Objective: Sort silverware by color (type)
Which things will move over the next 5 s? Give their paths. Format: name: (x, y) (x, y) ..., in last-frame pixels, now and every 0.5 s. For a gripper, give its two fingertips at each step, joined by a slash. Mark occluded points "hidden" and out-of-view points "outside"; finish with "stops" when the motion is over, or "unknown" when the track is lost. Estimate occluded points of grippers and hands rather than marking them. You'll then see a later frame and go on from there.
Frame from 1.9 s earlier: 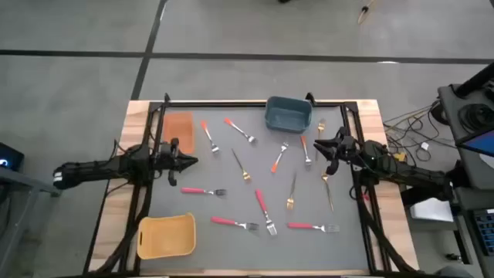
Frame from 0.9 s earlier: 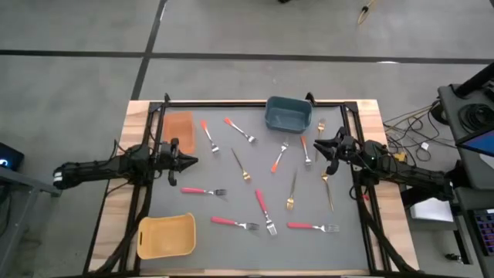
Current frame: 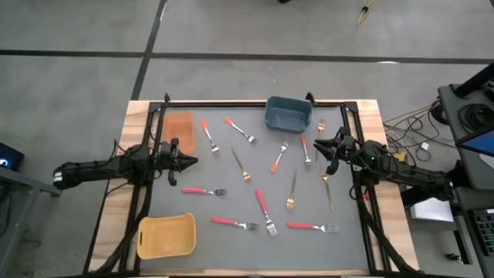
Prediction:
robot's left gripper: (198, 160)/(198, 160) (198, 160)/(198, 160) (198, 160)/(198, 160) (198, 160)/(198, 160) (198, 160)/(198, 160) (198, 160)/(198, 160) (198, 160)/(198, 160) (198, 160)/(198, 160) (198, 158)/(198, 158) (186, 147)/(186, 147) (178, 148)/(178, 148)
robot's right gripper: (311, 147)/(312, 144) (311, 147)/(312, 144) (311, 147)/(312, 144) (311, 146)/(312, 144) (313, 141)/(314, 139) (315, 139)/(316, 136) (319, 129)/(320, 128) (317, 134)/(318, 132) (316, 143)/(316, 141) (309, 143)/(309, 141) (299, 149)/(299, 147)

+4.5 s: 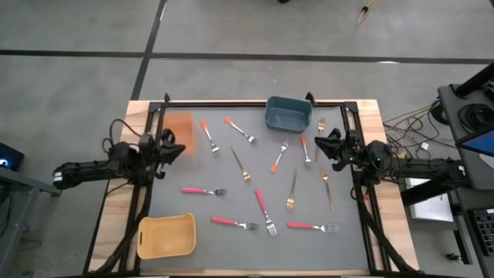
robot's left gripper: (186, 147)/(186, 147) (178, 148)/(178, 148) (188, 139)/(188, 139) (199, 127)/(199, 127) (201, 129)/(201, 129) (201, 128)/(201, 128) (201, 128)/(201, 128) (202, 129)/(202, 129) (202, 129)/(202, 129) (205, 128)/(205, 128) (206, 124)/(206, 124)
robot's right gripper: (309, 143)/(309, 141) (299, 149)/(299, 147) (283, 142)/(285, 140) (283, 133)/(285, 131) (280, 149)/(283, 148) (275, 154)/(284, 151) (274, 148)/(287, 147) (271, 148)/(283, 147) (274, 152)/(285, 151) (274, 155)/(284, 155) (274, 157)/(277, 157)

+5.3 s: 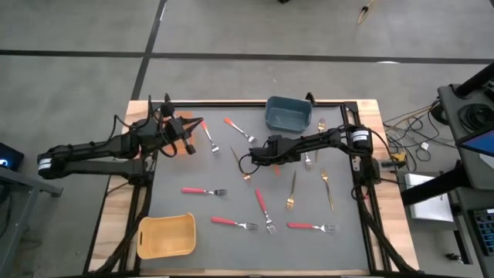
orange-handled fork: (277, 159) (276, 147) (275, 136) (275, 125) (282, 118) (288, 112) (289, 115) (289, 117) stops
robot's right gripper: (274, 159)/(275, 159) (271, 157)/(271, 157) (268, 149)/(268, 149) (276, 119)/(276, 119) (282, 104)/(282, 104) (283, 111)/(283, 111) (286, 114)/(286, 113) stops

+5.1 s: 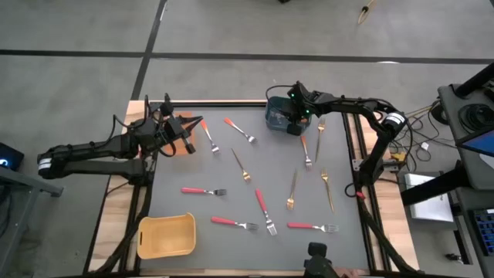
robot's left gripper: (203, 117)/(203, 117) (203, 117)/(203, 117) (203, 119)/(203, 119) (205, 129)/(205, 129) (219, 147)/(219, 147) (217, 164)/(217, 164) (213, 184)/(213, 184) (211, 194)/(211, 194) (210, 196)/(210, 196) (209, 201)/(209, 201) (208, 203)/(208, 203)
robot's right gripper: (286, 117)/(286, 116) (284, 114)/(284, 112) (276, 115)/(276, 115) (267, 134)/(267, 134) (269, 138)/(269, 137) (273, 134)/(273, 134) (273, 129)/(273, 129) (274, 124)/(274, 124) stops

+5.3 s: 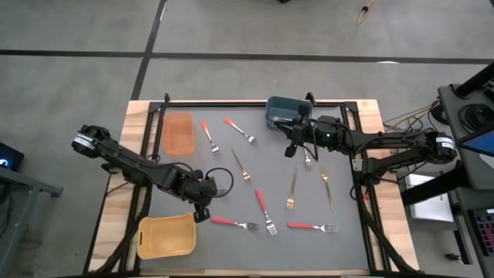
robot's left gripper: (210, 201)/(210, 201) (209, 199)/(209, 199) (207, 191)/(208, 196) (200, 188)/(201, 195) (197, 187)/(198, 194) (199, 188)/(200, 196) (204, 185)/(206, 193) (204, 189)/(204, 196) (203, 190)/(204, 195) (204, 191)/(204, 192) (206, 186)/(206, 187)

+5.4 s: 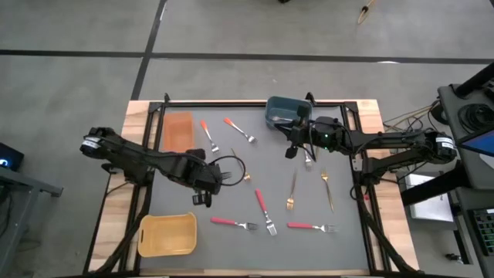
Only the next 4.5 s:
red-handled fork: (205, 177) hidden hidden hidden (152, 229) (155, 231) (158, 231) (160, 230) hidden hidden
robot's left gripper: (206, 177)/(206, 178) (191, 192)/(191, 193) (165, 218)/(165, 219) (155, 225)/(155, 226) (157, 227)/(157, 228) (159, 229)/(160, 231) (164, 230)/(164, 231) (166, 229)/(166, 230) stops

